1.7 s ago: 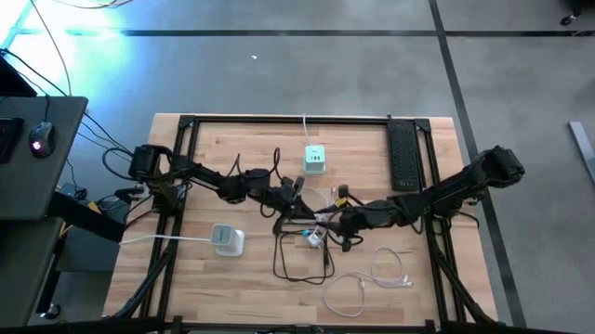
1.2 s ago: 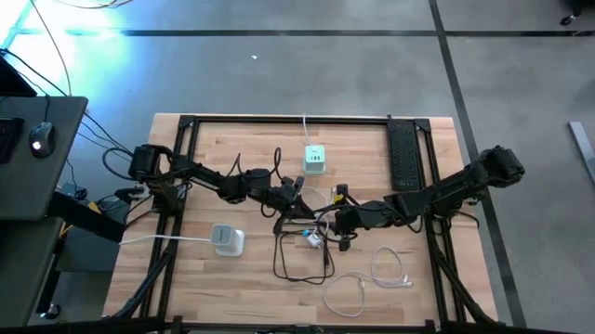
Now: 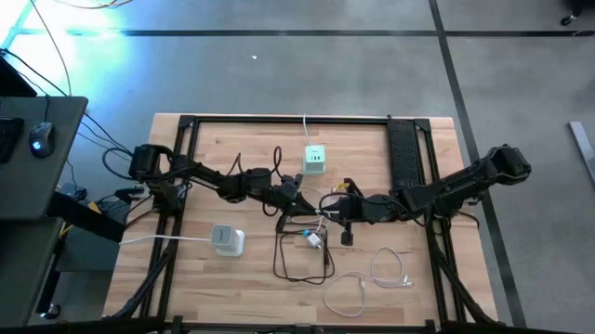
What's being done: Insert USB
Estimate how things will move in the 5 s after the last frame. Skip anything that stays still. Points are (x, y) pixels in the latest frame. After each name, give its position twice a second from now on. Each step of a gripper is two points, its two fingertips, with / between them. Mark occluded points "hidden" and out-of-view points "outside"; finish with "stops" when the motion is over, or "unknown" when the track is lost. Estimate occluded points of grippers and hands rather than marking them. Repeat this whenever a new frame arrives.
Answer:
short white USB cable: (312, 205) (312, 204) (312, 203) (310, 199) (309, 195) stops
white tower power strip: (227, 239) (227, 239) (226, 241) (224, 246) (222, 250) stops
robot's left gripper: (318, 214)/(318, 214) (317, 210)/(316, 214) (285, 192)/(287, 196) (271, 179)/(274, 182) (272, 186)/(275, 189) stops
robot's right gripper: (319, 211)/(319, 211) (320, 200)/(320, 200) (323, 167)/(323, 167) (318, 155)/(318, 155) stops

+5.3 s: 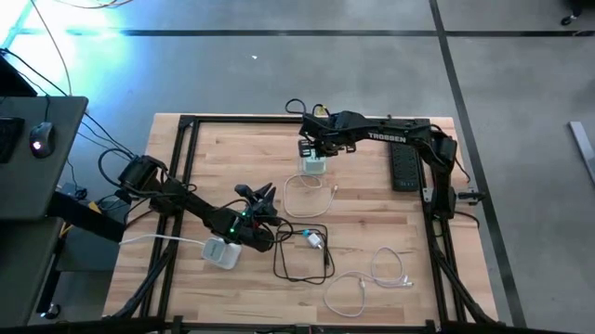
small white USB charger: (314, 240) (314, 240) (314, 240) (314, 240) (314, 240) hidden hidden hidden (345, 213) (347, 211) (347, 205)
robot's left gripper: (272, 184)/(275, 187) (272, 184)/(275, 187) (273, 184)/(275, 187) (275, 186)/(277, 189) (278, 186)/(280, 190) (278, 200)/(280, 203) (277, 203)/(279, 206) (277, 204)/(279, 207) (292, 215)/(294, 220) (316, 199)/(317, 204) (324, 200)/(325, 205)
robot's right gripper: (320, 153)/(320, 153) (319, 157)/(319, 157) (318, 160)/(318, 160) (309, 154)/(318, 150) (309, 204)/(318, 193) (304, 251)/(313, 240) (307, 247)/(318, 232) (314, 238)/(318, 232) (347, 217)/(351, 211) (345, 216)/(346, 209) (343, 198)/(345, 192)

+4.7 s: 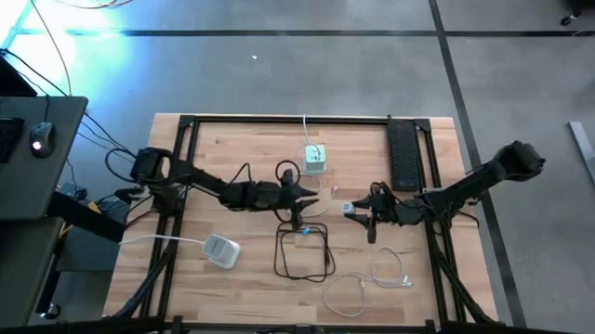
small white USB charger: (349, 209) (346, 202) (343, 195) (342, 191) (344, 192) (347, 190) (349, 187) (347, 193) (353, 194) (376, 177) (402, 155)
robot's left gripper: (318, 196)/(319, 200) (336, 195)/(338, 203) (347, 185)/(351, 197) (343, 186)/(347, 194) (342, 186)/(346, 194) (343, 186)/(348, 197) (344, 188)/(349, 199) (348, 192)/(352, 203) (340, 185)/(344, 196) (308, 178)/(313, 187) (297, 185)/(301, 194)
robot's right gripper: (344, 213)/(345, 206) (342, 193)/(344, 188) (336, 195)/(339, 189) (338, 200)/(341, 193) (338, 200)/(341, 195) (340, 194)/(344, 188) (344, 188)/(348, 183) (340, 198)/(343, 193) (340, 210)/(343, 204) (373, 170)/(379, 168) (395, 156)/(402, 157)

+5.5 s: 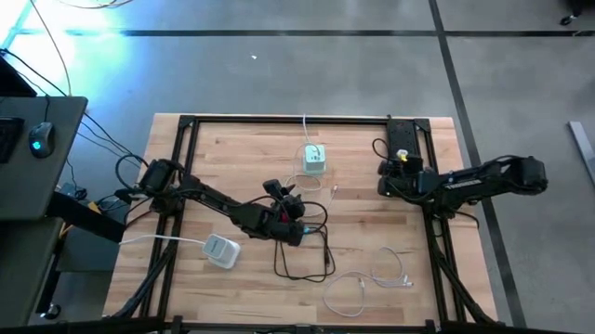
robot's right gripper: (396, 157)/(402, 158) (394, 155)/(401, 156) (395, 159)/(401, 160) (393, 161)/(399, 162) (391, 166)/(398, 166) (383, 171)/(400, 170) (387, 169)/(406, 168) (384, 168)/(397, 164) (344, 205)/(346, 199) (363, 266)/(364, 260) (364, 305)/(369, 299)

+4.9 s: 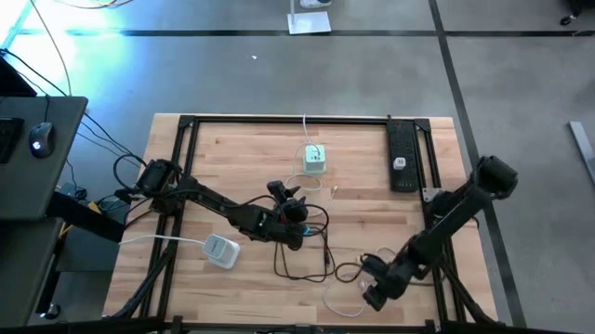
long white USB cable: (368, 281) (368, 281) (369, 279) (375, 271) (376, 265) (371, 262) stops
robot's left gripper: (301, 187)/(305, 195) (309, 192)/(313, 201) (311, 194)/(315, 203) (325, 211)/(327, 222) (340, 240)/(338, 251) (346, 241)/(344, 252) (345, 243)/(345, 244) stops
robot's right gripper: (367, 303)/(372, 298) (359, 298)/(367, 291) (355, 283)/(360, 279) (356, 271)/(356, 271) (347, 249)/(347, 249) (339, 241)/(339, 240) (335, 238)/(336, 236) (335, 244)/(341, 233) (348, 249)/(355, 239) (340, 244)/(346, 233) (342, 238)/(342, 238)

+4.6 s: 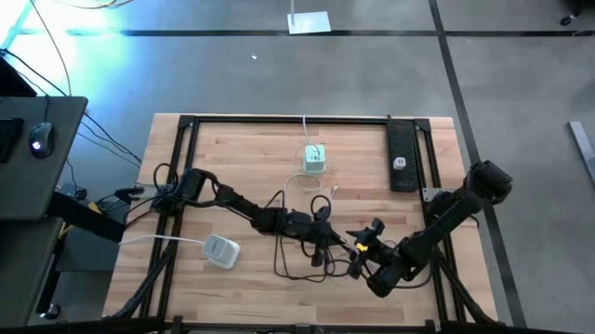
long white USB cable: (370, 262) (370, 260) (371, 260) (372, 259) (373, 259) (374, 259) (383, 250) (397, 238) (400, 237) (383, 250) (377, 251)
robot's left gripper: (346, 242)/(346, 242) (346, 242)/(346, 242) (340, 237)/(339, 243) (339, 235)/(339, 243) (338, 234)/(337, 243) (337, 233)/(337, 242) (337, 226)/(337, 235) (337, 226)/(337, 235) (337, 229)/(336, 238) (339, 220)/(340, 229) (343, 222)/(343, 232)
robot's right gripper: (340, 243)/(345, 233) (342, 238)/(343, 238) (355, 238)/(355, 238) (351, 244)/(351, 244) (355, 244)/(359, 238) (350, 243)/(350, 243) (361, 222)/(361, 222) (393, 192)/(393, 192) (401, 181)/(401, 181) (356, 229)/(356, 229) (348, 235)/(348, 235)

